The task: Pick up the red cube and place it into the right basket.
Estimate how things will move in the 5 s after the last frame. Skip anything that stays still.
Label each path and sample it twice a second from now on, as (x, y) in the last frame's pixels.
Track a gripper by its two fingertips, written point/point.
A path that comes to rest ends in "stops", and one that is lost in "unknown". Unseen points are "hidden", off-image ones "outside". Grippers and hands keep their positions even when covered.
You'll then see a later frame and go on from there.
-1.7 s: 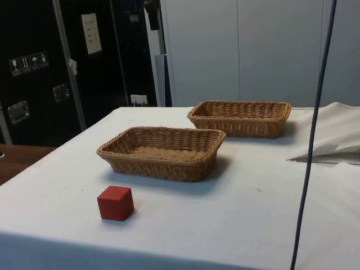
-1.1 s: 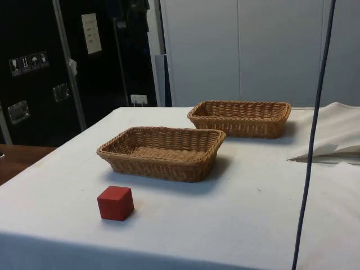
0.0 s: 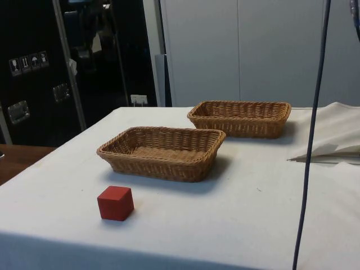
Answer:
red cube: (115, 203) (115, 203) (115, 203) (115, 203) (115, 203) (115, 203) (115, 203) (113, 206) (113, 205) (124, 185) (139, 160)
black two-finger gripper: (92, 79)/(111, 64) (88, 107)/(108, 91) (84, 135)/(105, 117) (86, 158)/(107, 139) (90, 178)/(114, 158) (95, 198)/(121, 176) (96, 212)/(123, 189) (101, 219)/(120, 199) (105, 216)/(119, 199) (117, 195)/(130, 180) (133, 170)/(144, 156)

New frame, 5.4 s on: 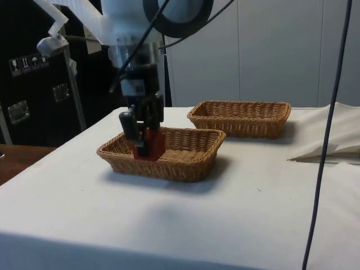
red cube: (148, 146) (161, 135) (174, 125) (183, 116) (193, 112) (202, 108) (210, 104) (216, 102) (220, 103) (224, 109) (225, 113)
black two-finger gripper: (143, 155)/(153, 142) (156, 144)/(165, 131) (169, 133)/(178, 121) (179, 124)/(187, 113) (190, 119)/(197, 109) (199, 115)/(205, 105) (207, 111)/(213, 101) (214, 109)/(219, 100) (218, 109)/(223, 100) (221, 115)/(226, 105) (220, 117)/(229, 107)

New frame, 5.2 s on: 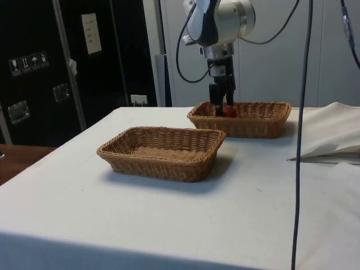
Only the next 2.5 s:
black two-finger gripper: (220, 118)/(231, 108) (210, 112)/(221, 102) (200, 105)/(211, 96) (191, 98)/(201, 90) (180, 102)/(191, 93) (169, 107)/(181, 96)

